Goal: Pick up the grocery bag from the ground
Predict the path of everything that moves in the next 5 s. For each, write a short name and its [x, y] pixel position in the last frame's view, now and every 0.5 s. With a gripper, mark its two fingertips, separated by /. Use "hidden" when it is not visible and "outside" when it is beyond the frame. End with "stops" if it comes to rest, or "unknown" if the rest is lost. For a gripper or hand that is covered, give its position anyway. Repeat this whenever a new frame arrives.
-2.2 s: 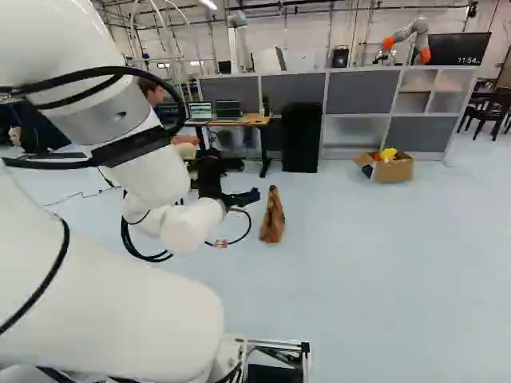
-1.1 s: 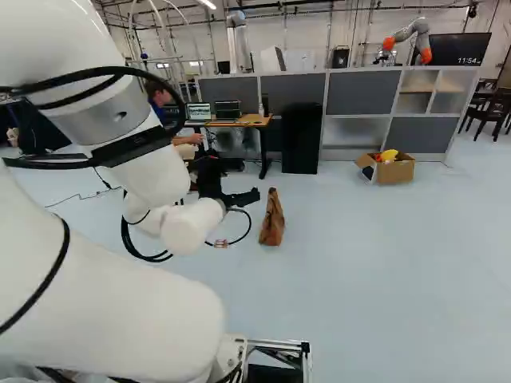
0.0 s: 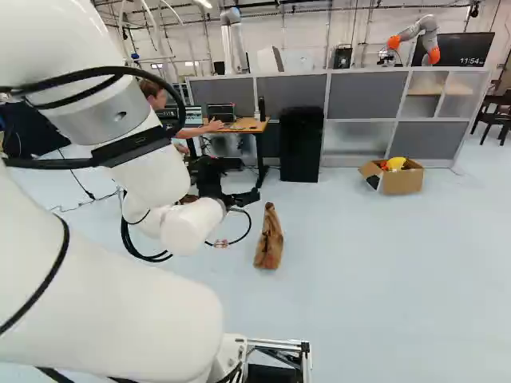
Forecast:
brown paper grocery bag: [269, 239] [267, 253] [266, 264] [265, 273] stops
black two-finger gripper: [206, 192]/[257, 194] [206, 192]/[257, 194] [208, 189]/[258, 191] [211, 185]/[259, 187] [216, 181]/[261, 183] [223, 193]/[265, 195] [228, 216]/[266, 218] [232, 236]/[267, 237] [236, 246]/[267, 247] [239, 252]/[270, 253] [241, 258]/[271, 259]

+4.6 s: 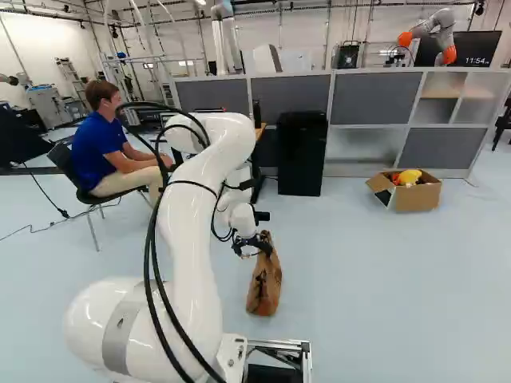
brown paper grocery bag: [264, 277] [264, 277] [264, 277] [264, 277] [264, 272] [262, 265] [261, 258] [261, 247] [261, 236] [260, 225] [260, 215]
black two-finger gripper: [240, 254]/[270, 255] [242, 259]/[271, 260] [248, 264]/[269, 264] [255, 266]/[264, 266] [258, 261]/[262, 261] [257, 252]/[262, 252] [256, 243]/[261, 243] [255, 233]/[260, 233] [254, 222]/[259, 222] [253, 211]/[259, 211] [252, 202]/[258, 202]

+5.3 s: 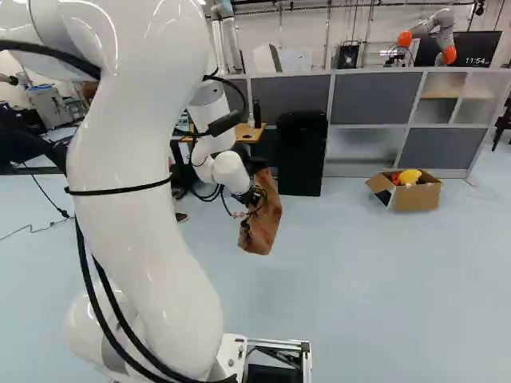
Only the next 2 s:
brown paper grocery bag: [260, 213] [259, 209] [255, 200] [252, 191] [249, 184]
black two-finger gripper: [252, 199]/[257, 199] [251, 197]/[256, 197] [246, 195]/[252, 195] [242, 193]/[248, 194] [239, 191]/[245, 192]

